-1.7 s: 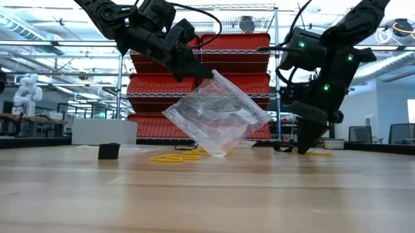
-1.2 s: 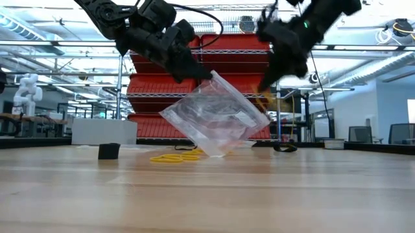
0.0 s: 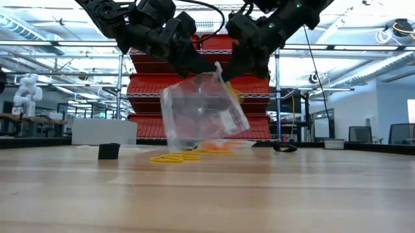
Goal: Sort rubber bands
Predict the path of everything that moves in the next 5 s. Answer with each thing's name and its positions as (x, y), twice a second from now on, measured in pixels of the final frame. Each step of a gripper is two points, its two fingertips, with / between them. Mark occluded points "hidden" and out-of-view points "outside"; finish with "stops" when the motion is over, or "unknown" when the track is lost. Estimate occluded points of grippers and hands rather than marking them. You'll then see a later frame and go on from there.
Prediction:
clear plastic zip bag: (203, 109) (222, 102) (238, 98) (236, 101) (237, 101) (236, 102) (235, 103) (235, 100) (236, 96) (237, 94) (238, 89)
yellow rubber band: (234, 93) (245, 82) (253, 77) (255, 90) (253, 90) (251, 92) (251, 93) (253, 87) (256, 86) stops
robot's left gripper: (215, 69)/(215, 69) (216, 66)/(216, 66) (219, 61)/(219, 61) (219, 61)/(219, 61) (219, 61)/(219, 61) (218, 62)/(218, 62) (219, 63)/(219, 63) (218, 58)/(218, 58) stops
robot's right gripper: (219, 82)/(219, 82) (219, 74)/(222, 78) (228, 54)/(231, 58) (266, 69)/(267, 70) (268, 98)/(268, 98) (250, 72)/(250, 72) (247, 63)/(247, 63) (285, 70)/(285, 70) (284, 77)/(287, 81) (282, 80)/(287, 86) (275, 81)/(276, 81)

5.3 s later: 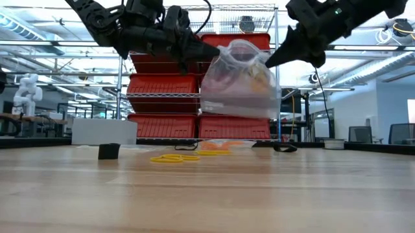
clear plastic zip bag: (239, 82) (239, 84) (209, 86) (185, 85) (182, 91) (182, 93) (182, 93) (184, 92) (187, 89) stops
yellow rubber band: (258, 82) (242, 84) (209, 109) (184, 109) (179, 113) (179, 114) (179, 115) stops
yellow rubber band: (213, 152) (213, 152) (213, 152) (213, 152) (213, 152) (213, 152) (215, 137) (215, 92) (208, 58) (205, 62) (206, 53)
robot's left gripper: (219, 52)/(219, 52) (219, 57)/(219, 57) (195, 50)/(195, 50) (172, 50)/(172, 50) (171, 55)/(171, 55) (171, 56)/(171, 56) (170, 57)/(170, 57) (172, 54)/(172, 54) (174, 49)/(174, 49) stops
robot's right gripper: (266, 65)/(266, 65) (264, 62)/(265, 63) (269, 67)/(274, 74) (218, 101)/(231, 109) (191, 142)/(206, 138) (205, 159)/(215, 156) (214, 158)/(214, 157) (205, 76)/(205, 76) (202, 51)/(202, 51) (196, 59)/(196, 59) (203, 41)/(203, 41)

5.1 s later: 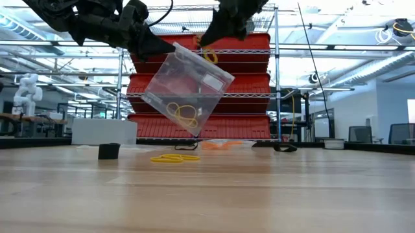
clear plastic zip bag: (188, 89) (186, 89) (191, 92) (194, 95) (195, 98) (196, 98) (197, 98) stops
yellow rubber band: (182, 115) (182, 115) (190, 117) (191, 119) (191, 121) (191, 121) (192, 122) (192, 122) stops
yellow rubber band: (206, 51) (203, 61) (195, 69) (187, 87) (180, 108) (179, 113) (180, 113) stops
yellow rubber band: (174, 158) (174, 158) (174, 158) (174, 158) (174, 158) (174, 158) (174, 158) (176, 158) (190, 155) (195, 86) (197, 54)
robot's left gripper: (174, 49)/(174, 49) (174, 50)/(174, 50) (176, 55)/(176, 55) (178, 56)/(178, 56) (176, 64)/(176, 64) stops
robot's right gripper: (201, 44)/(201, 44) (198, 56)/(198, 56) (186, 68)/(187, 68) (189, 48)/(192, 52) (211, 42)/(213, 48) (176, 104)/(188, 109) (159, 149)/(185, 152) (170, 157)/(182, 158) (194, 142)/(194, 142) (198, 54)/(198, 54) (204, 17)/(204, 17)

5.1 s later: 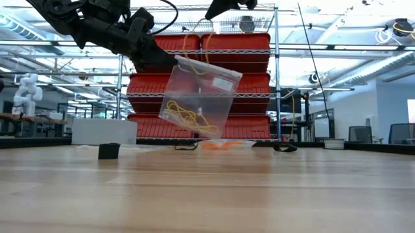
clear plastic zip bag: (200, 96) (199, 96) (201, 94) (202, 91) (203, 90) (198, 89) (184, 91) (190, 91) (196, 92) stops
yellow rubber band: (196, 121) (194, 121) (196, 118) (198, 115) (198, 113) (192, 112) (174, 112) (182, 114) (190, 115) (193, 117) (189, 118)
yellow rubber band: (183, 113) (182, 113) (183, 110) (185, 107) (186, 106) (182, 104) (167, 101) (174, 104) (181, 107) stops
yellow rubber band: (198, 47) (208, 39) (207, 40) (205, 40) (204, 49) (203, 65) (202, 79) (207, 77) (213, 75) stops
robot's left gripper: (177, 63)/(177, 63) (177, 63)/(177, 63) (177, 64)/(177, 64) (179, 58)/(179, 58) (180, 55)/(180, 55) (180, 55)/(180, 55) (180, 53)/(180, 53) (180, 56)/(180, 56) stops
robot's right gripper: (207, 17)/(207, 17) (207, 5)/(207, 5) (208, 7)/(208, 7) (208, 7)/(208, 7) (205, 27)/(205, 27) (200, 52)/(200, 52) (195, 63)/(195, 64) (195, 60)/(195, 60) (200, 60)/(200, 60) (201, 53)/(201, 53) (202, 55)/(202, 55)

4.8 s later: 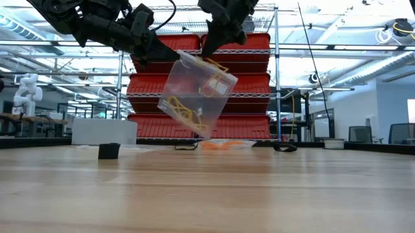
clear plastic zip bag: (197, 93) (197, 93) (197, 93) (197, 95) (198, 98) (205, 100) (205, 100) (205, 99) (203, 96) (206, 94) (228, 83)
yellow rubber band: (189, 118) (189, 118) (189, 118) (189, 119) (189, 120) (193, 121) (193, 120) (194, 120) (192, 116) (197, 116) (219, 111)
yellow rubber band: (181, 109) (181, 109) (180, 109) (181, 111) (182, 115) (186, 118) (186, 116) (186, 116) (186, 113) (191, 114) (213, 111)
yellow rubber band: (213, 76) (213, 76) (212, 76) (212, 80) (211, 85) (215, 95) (213, 112) (211, 112) (214, 110) (219, 107) (241, 91)
robot's left gripper: (179, 57)/(179, 57) (179, 57)/(179, 57) (179, 57)/(179, 57) (179, 57)/(179, 57) (180, 56)/(180, 56) (187, 66)/(187, 66) (187, 63)/(187, 63) (187, 63)/(187, 63) (187, 61)/(187, 61) (190, 58)/(190, 58) (188, 68)/(189, 65)
robot's right gripper: (203, 56)/(203, 56) (201, 56)/(201, 56) (199, 54)/(199, 54) (196, 64)/(196, 64) (193, 66)/(196, 67) (201, 44)/(205, 47) (250, 61)/(251, 64) (243, 82)/(246, 86) (237, 86)/(239, 87) (228, 71)/(228, 71) (252, 54)/(252, 54)

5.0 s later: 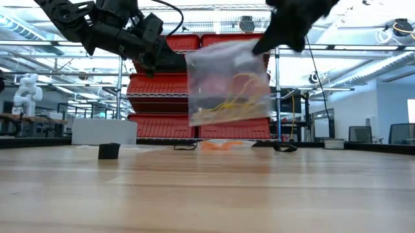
clear plastic zip bag: (228, 83) (300, 91) (358, 92) (293, 111) (278, 138) (269, 154) (269, 154) (268, 154) (246, 146) (234, 116) (229, 101)
yellow rubber band: (219, 111) (303, 127) (371, 135) (320, 142) (300, 153) (289, 160) (289, 160) (289, 160) (267, 158) (236, 141) (234, 127)
yellow rubber band: (213, 111) (297, 133) (366, 140) (324, 144) (296, 154) (279, 160) (279, 160) (279, 160) (259, 158) (228, 142) (224, 126)
yellow rubber band: (241, 91) (329, 97) (385, 94) (309, 130) (306, 147) (305, 158) (305, 158) (305, 158) (276, 157) (224, 127) (218, 116)
robot's left gripper: (188, 68)/(189, 65) (181, 83)/(183, 79) (183, 79)/(184, 77) (183, 78)/(184, 75) (174, 86)/(174, 82) (181, 79)/(182, 74) (175, 69)/(175, 65) (173, 78)/(173, 72) (174, 80)/(174, 73) (176, 68)/(176, 60) (194, 72)/(195, 63)
robot's right gripper: (252, 54)/(252, 54) (312, 45)/(312, 45) (347, 45)/(347, 45) (256, 66)/(265, 71) (256, 78)/(265, 83) (280, 124)/(281, 125) (250, 122)/(250, 125) (239, 139)/(234, 142) (227, 135)/(227, 135) (230, 81)/(230, 81) (229, 66)/(229, 66)

